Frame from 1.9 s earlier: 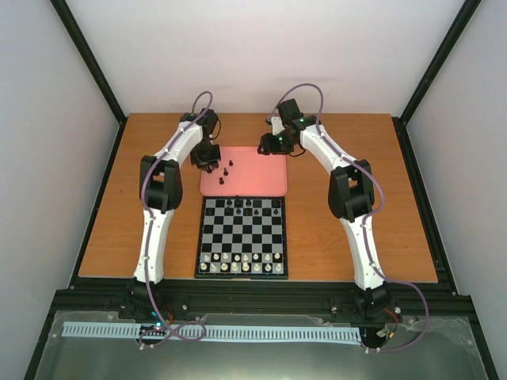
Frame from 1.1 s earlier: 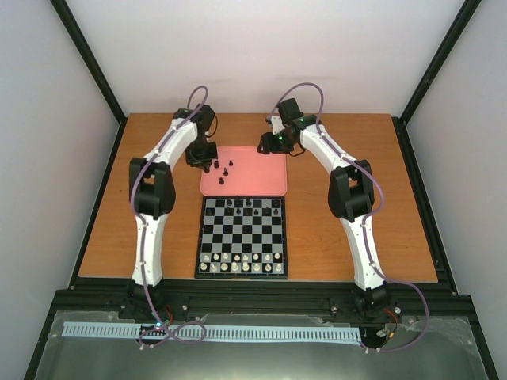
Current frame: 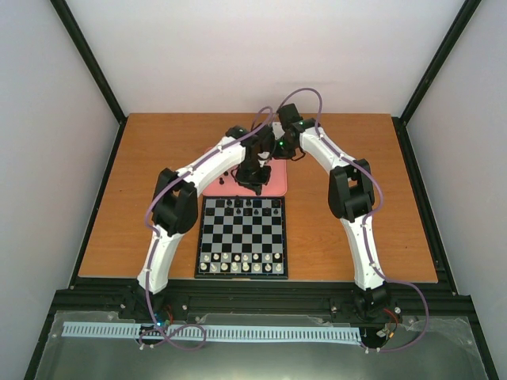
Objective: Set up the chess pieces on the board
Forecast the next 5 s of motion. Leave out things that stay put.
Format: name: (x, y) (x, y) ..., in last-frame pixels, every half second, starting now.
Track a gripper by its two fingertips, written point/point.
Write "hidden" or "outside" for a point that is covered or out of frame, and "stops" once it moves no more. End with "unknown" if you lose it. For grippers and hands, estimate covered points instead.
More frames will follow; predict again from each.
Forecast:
black chess piece: (258, 192) (258, 199) stops
robot's left gripper: (259, 191)/(260, 192) (260, 200)/(262, 200) (258, 201)/(260, 201) (258, 201)/(259, 201) (257, 201)/(260, 202) (256, 201)/(261, 202) (257, 197)/(263, 198) (237, 168)/(251, 170) (210, 152)/(224, 152) (211, 156)/(222, 156) (211, 164)/(221, 163)

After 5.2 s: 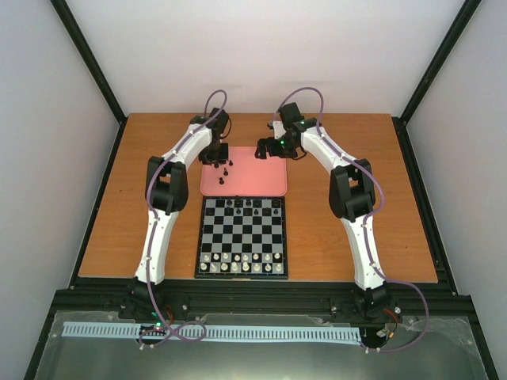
black chess piece: (216, 165) (223, 160) (229, 156) (244, 161) (267, 186) (268, 199) stops
robot's left gripper: (211, 164)/(220, 164) (213, 164)/(217, 164) (213, 155)/(216, 155) (247, 162)/(251, 161) (267, 186)/(271, 186) (269, 200)/(272, 200) stops
robot's right gripper: (256, 156)/(278, 156) (255, 156)/(277, 156) (256, 156)/(278, 156) (259, 157)/(281, 156) (268, 150)/(292, 150) (273, 149)/(297, 149) stops

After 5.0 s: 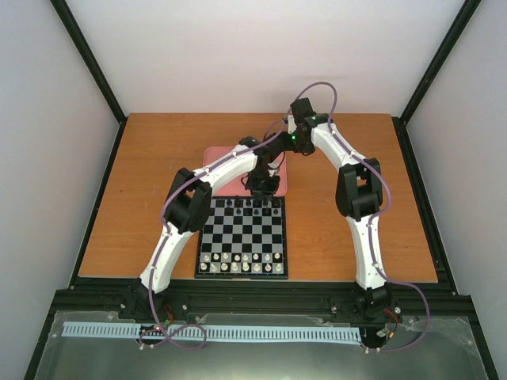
black chess piece: hidden hidden (226, 172) (226, 172) (226, 172) (226, 172) (226, 172) (226, 172) (225, 173) (222, 179) (219, 185)
robot's left gripper: (266, 200)/(272, 201) (266, 193)/(274, 195) (235, 169)/(246, 170) (216, 153)/(229, 152) (218, 163)/(230, 163) (220, 168)/(229, 168) (223, 169)/(229, 169) (224, 170)/(230, 170) (226, 171)/(228, 171) (221, 159)/(222, 159) (206, 175)/(208, 175)

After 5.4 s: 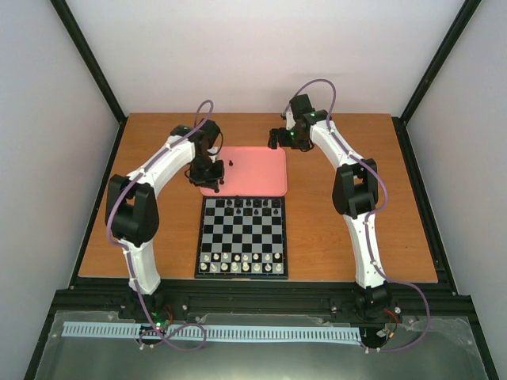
black chess piece: (216, 189) (220, 196) (219, 201) stops
robot's left gripper: (216, 188)/(218, 188) (221, 194)/(222, 194) (220, 199)/(221, 199) (220, 199)/(221, 199) (219, 200)/(222, 199) (217, 200)/(223, 199) (215, 181)/(224, 180) (216, 180)/(225, 179) (217, 181)/(224, 180) (221, 180)/(222, 180) (212, 178)/(214, 178)

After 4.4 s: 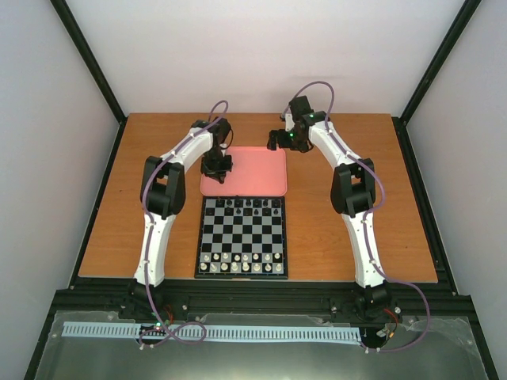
black chess piece: (222, 181) (216, 180) (204, 196) (207, 198) (209, 200) stops
robot's left gripper: (220, 181)/(223, 180) (215, 177)/(217, 177) (203, 197)/(205, 196) (207, 197)/(209, 196) (208, 199)/(210, 199) (209, 200)/(211, 199) (208, 202)/(213, 201) (205, 195)/(213, 194) (215, 163)/(228, 162) (225, 163)/(234, 162) (226, 162)/(233, 161)

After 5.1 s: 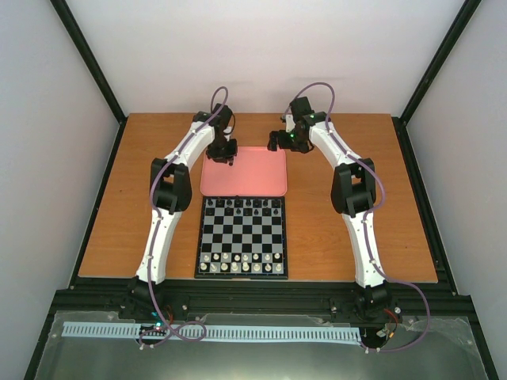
black chess pawn: (231, 163) (230, 163) (220, 169) (209, 178) (222, 202) (219, 209) stops
robot's left gripper: (227, 162)/(232, 162) (229, 162)/(230, 162) (221, 158)/(222, 158) (209, 177)/(211, 177) (222, 200)/(223, 200) (220, 208)/(221, 207) (219, 210)/(221, 210) (220, 208)/(222, 208) (219, 210)/(221, 210) (217, 211)/(222, 211) (212, 200)/(225, 200)

